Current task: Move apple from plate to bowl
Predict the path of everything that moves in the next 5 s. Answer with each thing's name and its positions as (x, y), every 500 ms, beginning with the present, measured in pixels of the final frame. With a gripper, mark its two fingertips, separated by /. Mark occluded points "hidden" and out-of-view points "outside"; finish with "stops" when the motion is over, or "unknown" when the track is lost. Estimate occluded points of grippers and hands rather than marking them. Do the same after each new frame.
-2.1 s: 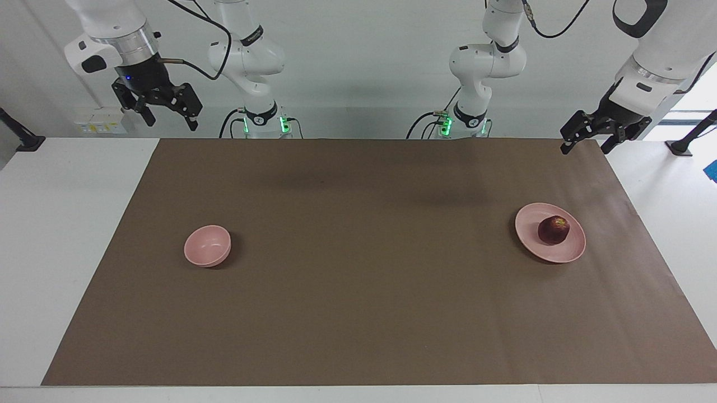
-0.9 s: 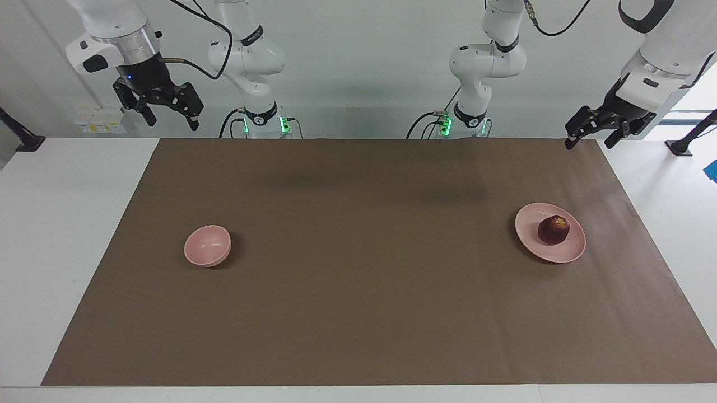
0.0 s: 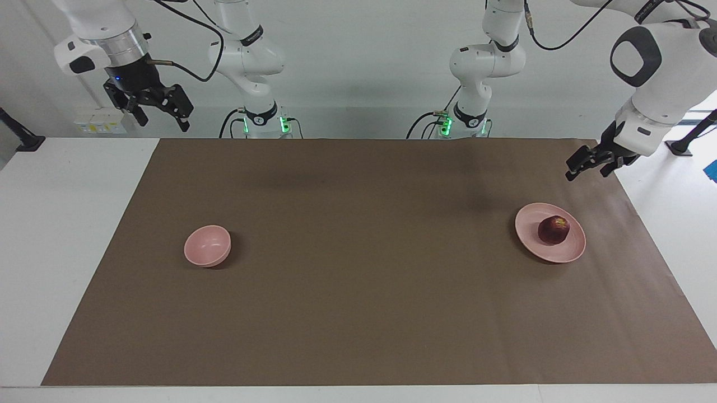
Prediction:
dark red apple: (553, 229) (553, 229) (553, 229) (553, 229) (552, 228) (548, 224) (543, 209) (494, 194) (429, 184) (374, 171) (337, 158)
robot's left gripper: (570, 180)/(602, 176) (559, 209)/(588, 204) (547, 225)/(574, 219) (546, 235)/(573, 230) (541, 237)/(567, 231) (537, 233)/(557, 226) (537, 218)/(559, 211) (484, 204)/(503, 195) (421, 192)/(436, 181) (366, 178)/(379, 165) (332, 165)/(345, 152)
robot's right gripper: (146, 123)/(185, 128) (146, 123)/(185, 129) (149, 124)/(188, 128) (151, 124)/(190, 128) (151, 123)/(190, 127) (176, 125)/(215, 125) (207, 141)/(242, 133) (242, 155)/(274, 139) (270, 161)/(293, 138) (282, 164)/(301, 139) (288, 167)/(306, 142)

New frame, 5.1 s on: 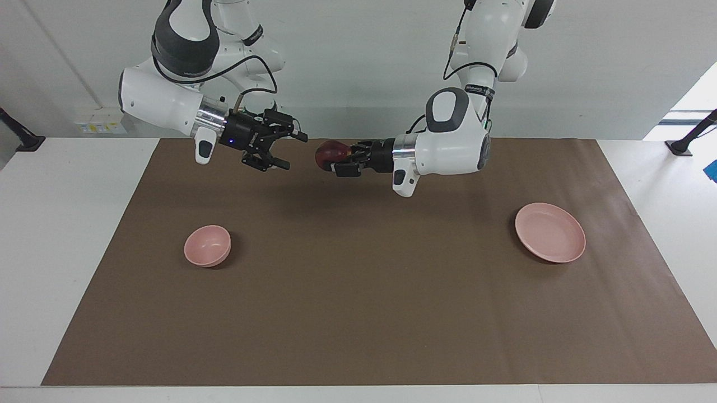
dark red apple: (330, 156) (309, 154) (296, 151) (290, 149) (288, 149) (286, 150) (280, 154) (268, 164) (233, 191) (211, 221) (205, 244)
robot's left gripper: (325, 165)/(338, 152) (299, 165)/(314, 151) (288, 160)/(304, 147) (279, 153)/(295, 142) (278, 153)/(295, 142) (278, 152)/(294, 141) (273, 157)/(290, 146) (287, 167)/(309, 159) (335, 207)/(359, 199) (399, 229)/(426, 221) (470, 223)/(501, 218)
robot's right gripper: (290, 166)/(306, 141) (293, 165)/(309, 141) (290, 168)/(305, 144) (290, 164)/(305, 139) (292, 161)/(304, 140) (291, 160)/(304, 140) (286, 165)/(300, 146) (269, 176)/(287, 162) (222, 197)/(248, 188) (187, 232)/(219, 222) (187, 259)/(217, 246)

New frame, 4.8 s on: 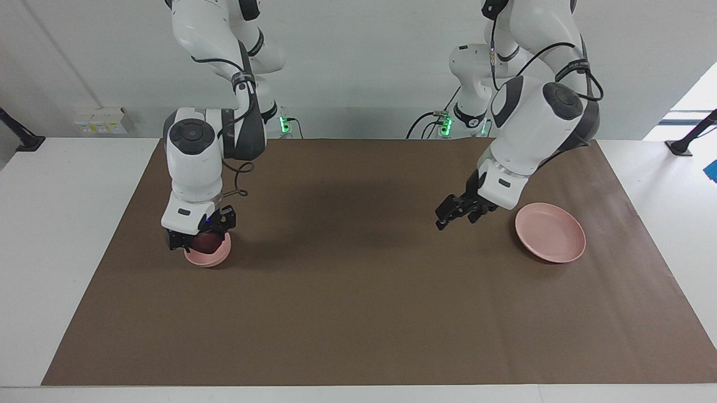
robot's left gripper: (437, 227)/(466, 221) (492, 208)/(526, 207) (529, 175)/(567, 177) (540, 164)/(577, 166) (548, 162)/(585, 163) (553, 161)/(590, 161) (549, 158)/(587, 158) (556, 149)/(594, 149) (552, 149)/(590, 149) (557, 149)/(594, 149) (559, 148)/(597, 148)
robot's right gripper: (188, 249)/(219, 237) (186, 263)/(215, 248) (191, 259)/(216, 242) (189, 258)/(214, 242) (188, 258)/(215, 241) (184, 254)/(216, 236) (175, 210)/(215, 204) (159, 140)/(200, 141) (148, 110)/(189, 110) (151, 107)/(193, 105) (151, 106)/(193, 104)

